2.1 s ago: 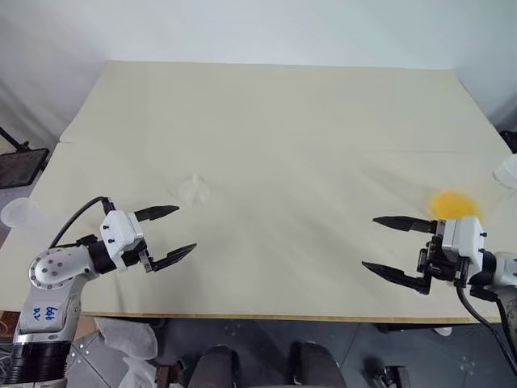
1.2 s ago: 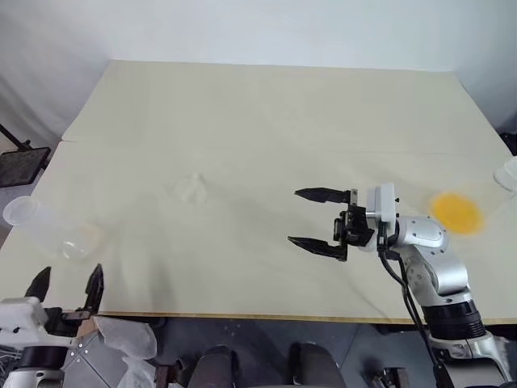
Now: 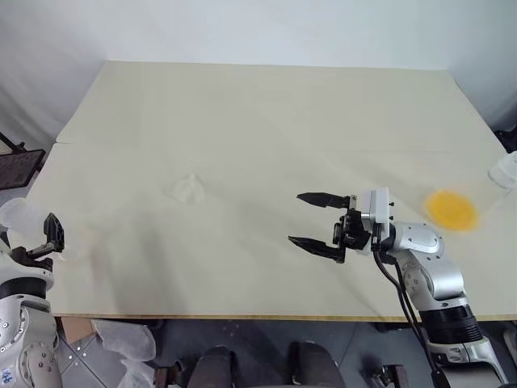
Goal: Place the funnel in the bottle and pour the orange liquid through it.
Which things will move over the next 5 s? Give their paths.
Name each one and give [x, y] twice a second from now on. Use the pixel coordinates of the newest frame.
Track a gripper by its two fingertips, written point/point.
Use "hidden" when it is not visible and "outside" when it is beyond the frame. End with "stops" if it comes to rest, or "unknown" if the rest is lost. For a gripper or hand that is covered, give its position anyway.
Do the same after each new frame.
translucent plastic conical flask: [55, 230] [63, 218] [74, 203] [160, 187] [229, 191] [297, 195] stops
small clear funnel: [189, 188] [189, 188] [189, 188] [189, 188] [189, 188] [189, 188] [189, 188] [189, 188] [189, 188] [189, 188] [200, 177]
left gripper: [2, 222]/[52, 213] [15, 201]/[62, 192] [28, 179]/[74, 171] [137, 161]/[172, 164] [222, 160]/[245, 178] [307, 158]/[318, 192] [240, 177]/[259, 203] [159, 201]/[189, 221] [141, 212]/[175, 226] [167, 188]/[199, 194] [190, 172]/[216, 175]
right gripper: [296, 196]/[288, 237] [300, 198]/[290, 238] [304, 201]/[292, 241] [342, 201]/[321, 237] [369, 204]/[340, 237] [397, 206]/[359, 236] [373, 198]/[342, 231] [346, 188]/[322, 224] [332, 188]/[311, 223] [335, 191]/[314, 226] [349, 188]/[324, 222]

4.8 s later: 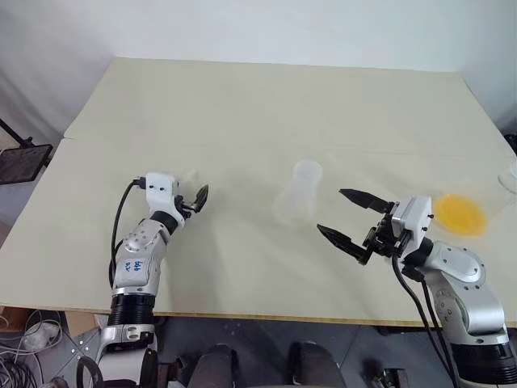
small clear funnel: [189, 188] [215, 159] [242, 130] [278, 139] [296, 155] [301, 162] stops
left gripper: [175, 181]/[208, 184] [211, 158]/[229, 161] [247, 134]/[250, 138] [282, 141]/[281, 146] [300, 155]/[298, 162] [320, 145]/[304, 181] [256, 134]/[258, 173] [238, 154]/[247, 190] [240, 153]/[251, 188] stops
right gripper: [339, 190]/[317, 225] [364, 185]/[334, 217] [388, 180]/[352, 209] [400, 187]/[360, 210] [400, 193]/[358, 214] [397, 193]/[355, 213] [498, 211]/[440, 219] [515, 206]/[515, 207] [515, 176]/[509, 177] [515, 161]/[488, 166] [515, 151]/[487, 158]

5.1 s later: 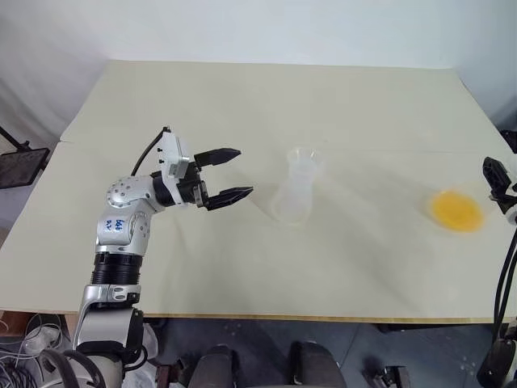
clear plastic bottle: [478, 196] [475, 173] [381, 144] [363, 136] [365, 126] [359, 121] [354, 114] [353, 105] [354, 100] stops
left gripper: [242, 152]/[254, 188] [240, 156]/[253, 192] [244, 161]/[256, 196] [246, 165]/[260, 200] [248, 169]/[262, 204] [251, 172]/[265, 206] [252, 171]/[267, 205] [253, 169]/[268, 203] [254, 168]/[270, 203] stops
right gripper: [515, 149]/[486, 157] [515, 129]/[481, 137] [396, 105]/[362, 129] [355, 106]/[336, 137] [340, 105]/[331, 143] [325, 107]/[324, 146] [314, 109]/[321, 147] [311, 104]/[322, 146] stops

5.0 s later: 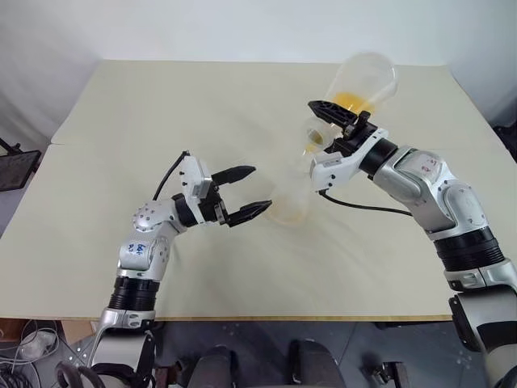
clear plastic bottle: [354, 97] [355, 95] [357, 90] [359, 85] [360, 80] [360, 79] [362, 78] [363, 76] [364, 74] [358, 78] [389, 96]
right gripper: [308, 103]/[322, 148] [308, 103]/[323, 148] [309, 100]/[325, 146] [309, 96]/[326, 143] [309, 93]/[326, 141] [309, 93]/[326, 141] [310, 94]/[328, 141] [311, 93]/[329, 141] [310, 92]/[330, 140] [306, 93]/[326, 141] [367, 87]/[365, 122]

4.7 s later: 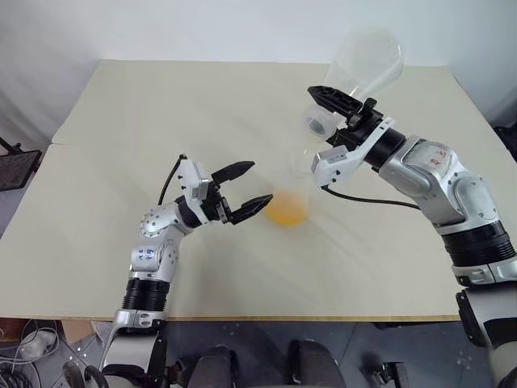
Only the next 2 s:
clear plastic bottle: [358, 79] [409, 108] [454, 153] [474, 196] [477, 200]
left gripper: [255, 162]/[273, 194] [245, 163]/[262, 196] [240, 164]/[256, 197] [240, 163]/[256, 195] [235, 159]/[252, 192]
right gripper: [308, 89]/[325, 140] [407, 86]/[391, 110] [487, 112]/[454, 120] [515, 154]/[488, 161] outside

